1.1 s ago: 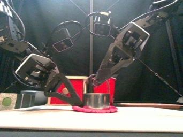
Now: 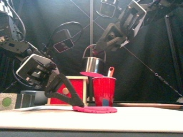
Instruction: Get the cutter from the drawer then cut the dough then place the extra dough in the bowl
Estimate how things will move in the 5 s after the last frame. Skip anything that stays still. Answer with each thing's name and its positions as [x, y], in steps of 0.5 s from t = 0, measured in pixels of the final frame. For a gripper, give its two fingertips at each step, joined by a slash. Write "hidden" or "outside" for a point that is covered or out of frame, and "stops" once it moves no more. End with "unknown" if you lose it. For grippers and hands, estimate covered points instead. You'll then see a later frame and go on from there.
metal round cutter with handle: [94, 61] [124, 77] [148, 91] [147, 98] stops
pink dough ring: [95, 109] [95, 109] [95, 109] [94, 109] [92, 107] [93, 106] [92, 107] [92, 108] [93, 105] [94, 101] [94, 87]
robot's left gripper: [73, 103]/[70, 103] [72, 104]/[69, 105] [73, 103]/[71, 103] [73, 102]/[71, 103] [77, 89]/[75, 87] [80, 83]/[76, 82] [83, 92]/[79, 93] [84, 95]/[80, 97] [81, 102]/[77, 103] [81, 102]/[78, 103] [89, 69]/[87, 66]
robot's right gripper: [99, 46]/[98, 50] [133, 59]/[130, 62] [146, 74]/[143, 77] [147, 74]/[139, 80] [139, 62]/[130, 72] [134, 59]/[126, 69] [134, 59]/[126, 69] [135, 62]/[127, 71] stops

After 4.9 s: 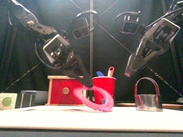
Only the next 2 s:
pink dough ring: [94, 99] [83, 63] [60, 61] [44, 71] [36, 88]
robot's left gripper: [87, 79]/[85, 77] [78, 53]/[77, 51] [55, 48]/[54, 46] [39, 65]/[40, 64] [37, 76]/[37, 75]
robot's right gripper: [134, 62]/[126, 71] [135, 62]/[126, 71] [133, 63]/[124, 71] [118, 56]/[112, 63] [115, 57]/[110, 64]

